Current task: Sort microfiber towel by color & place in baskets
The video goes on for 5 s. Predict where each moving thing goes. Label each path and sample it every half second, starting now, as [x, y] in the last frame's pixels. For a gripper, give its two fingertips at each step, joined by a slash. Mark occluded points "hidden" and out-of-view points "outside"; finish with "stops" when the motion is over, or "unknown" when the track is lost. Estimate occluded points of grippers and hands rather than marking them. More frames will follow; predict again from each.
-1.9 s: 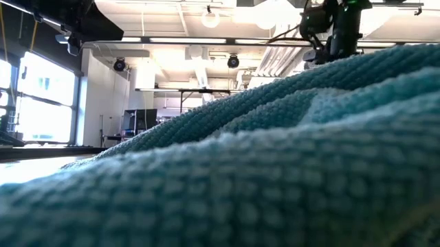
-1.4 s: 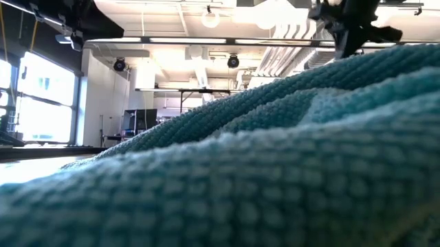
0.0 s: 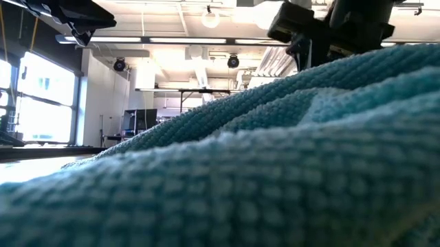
yellow microfiber towel: hidden hidden hidden [223, 55] [228, 87] hidden hidden [227, 103] [225, 103] stops
left gripper: [116, 24]/[113, 18] [113, 28]/[111, 22] [112, 27]/[109, 21] [114, 28]/[111, 22] [116, 31]/[115, 26] [117, 35]/[117, 30] stops
right gripper: [304, 118]/[364, 121] [340, 159]/[357, 159] [313, 150]/[322, 150] [238, 72]/[244, 72] [230, 86]/[235, 87] [234, 117]/[239, 117] [234, 128]/[240, 128] [231, 108]/[236, 108] [225, 101]/[231, 102] [225, 102]/[239, 102] [225, 93]/[237, 94]

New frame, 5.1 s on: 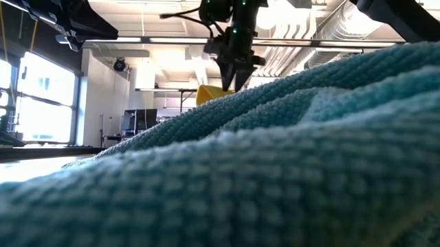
left gripper: [117, 38]/[118, 32] [117, 38]/[118, 32] [117, 38]/[118, 32] [117, 38]/[118, 32] [117, 38]/[118, 32] [118, 38]/[118, 32] [122, 23]/[123, 17] [123, 25]/[123, 19] [126, 34]/[127, 28] [128, 38]/[129, 32] [128, 38]/[129, 32]
right gripper: [225, 91]/[236, 92] [224, 114]/[232, 115] [225, 120]/[232, 121] [224, 89]/[233, 91] [249, 78]/[254, 78] [307, 71]/[313, 72] [382, 93]/[392, 93] [409, 130]/[437, 130] [395, 141]/[435, 142] [400, 159]/[421, 160] [399, 151]/[407, 151]

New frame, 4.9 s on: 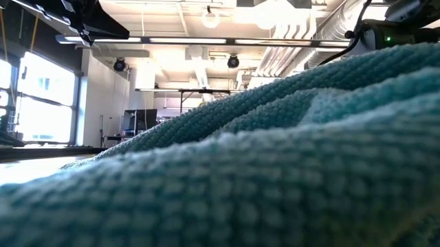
blue microfiber towel: hidden hidden [305, 54] [307, 89] hidden hidden hidden hidden hidden hidden hidden
left gripper: [128, 38]/[129, 32] [128, 38]/[129, 32] [126, 39]/[129, 34] [125, 36]/[126, 33] [120, 33]/[122, 29] [119, 35]/[121, 32] [117, 37]/[119, 35] stops
right gripper: [406, 161]/[413, 161] [374, 113]/[381, 113] [302, 37]/[308, 38] [306, 91]/[312, 92] [322, 112]/[328, 113] [327, 122]/[332, 123] [311, 132]/[316, 133] [307, 136]/[312, 136] [314, 119]/[320, 119] [319, 115]/[324, 115] [322, 114]/[327, 114]

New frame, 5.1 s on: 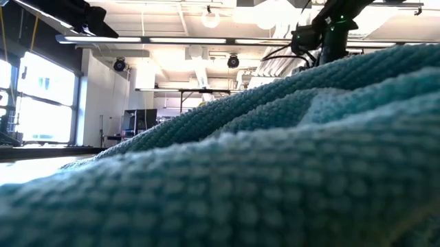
left gripper: [117, 38]/[118, 35] [117, 38]/[118, 35] [117, 38]/[118, 35] [117, 38]/[118, 35] [117, 38]/[118, 35] [116, 36]/[117, 33] [114, 33]/[115, 30] [112, 30]/[113, 26] [110, 34]/[110, 30] [107, 40]/[108, 36] [113, 62]/[113, 57]
right gripper: [323, 114]/[328, 114] [316, 97]/[320, 97] [313, 133]/[318, 133] [314, 117]/[319, 117] [314, 101]/[319, 101] [303, 82]/[308, 83] [284, 62]/[289, 63] [265, 42]/[270, 44] [256, 32]/[262, 34] [250, 23]/[255, 25] [256, 21]/[261, 23]

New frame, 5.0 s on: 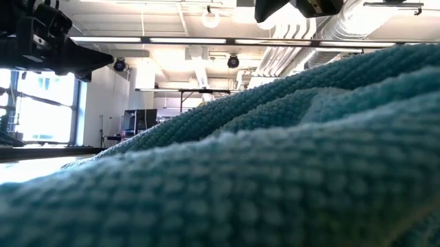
blue microfiber towel: [268, 165] [268, 165] [268, 165] [258, 162] [220, 123] [309, 180] [332, 105] [351, 96] [368, 102] [375, 109] [375, 116]
right gripper: [256, 21]/[261, 23] [252, 65]/[261, 68] [248, 98]/[304, 89] [182, 148]/[309, 151] [241, 168]/[265, 168] [253, 150]/[265, 151] [309, 85]/[315, 86] [334, 81]/[339, 82] [352, 93]/[357, 93] [360, 103]/[365, 104] [361, 113]/[366, 114]

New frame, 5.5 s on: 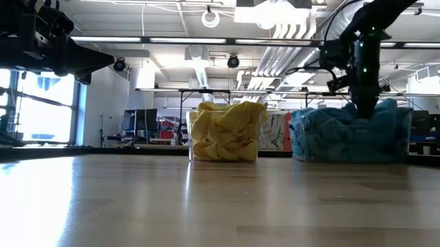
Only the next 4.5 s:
right gripper: [363, 123]/[368, 123] [351, 96]/[354, 96] [369, 95]/[376, 94] [368, 120]/[373, 120] [354, 131]/[358, 131] [343, 112]/[347, 112] [334, 123]/[339, 123] [331, 136]/[336, 136] [329, 112]/[333, 113] [316, 91]/[319, 92]

